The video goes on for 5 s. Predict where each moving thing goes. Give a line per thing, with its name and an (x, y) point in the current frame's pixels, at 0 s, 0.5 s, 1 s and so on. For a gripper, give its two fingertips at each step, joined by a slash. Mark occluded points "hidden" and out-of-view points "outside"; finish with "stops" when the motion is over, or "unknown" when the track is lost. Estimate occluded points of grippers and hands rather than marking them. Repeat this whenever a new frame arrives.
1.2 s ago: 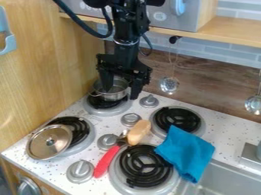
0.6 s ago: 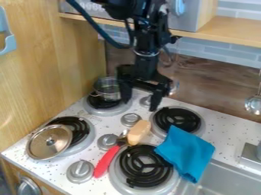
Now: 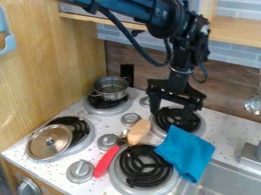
blue cloth: (186, 153) (186, 153) (186, 153) (185, 154) (185, 154) (181, 152) (170, 140) (140, 137) (113, 144) (103, 155) (119, 172)
black robot gripper: (154, 114)/(182, 124) (166, 130)/(195, 139) (172, 139)/(200, 149) (175, 144)/(201, 153) (178, 148)/(202, 157) (180, 148)/(196, 154) (172, 137)/(180, 139) (142, 132)/(151, 135) (115, 139)/(124, 142) (105, 151)/(113, 154) (121, 169)/(129, 172)

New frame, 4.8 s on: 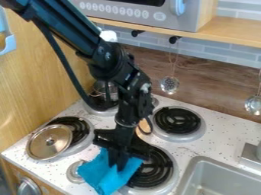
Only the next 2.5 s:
blue cloth: (109, 172) (133, 173) (157, 175) (181, 177) (191, 159) (196, 142)
black robot gripper: (111, 167)/(120, 171) (135, 171)/(144, 175) (159, 174)/(168, 178) (183, 178)/(191, 182) (192, 161)/(200, 165) (197, 144)/(204, 147)

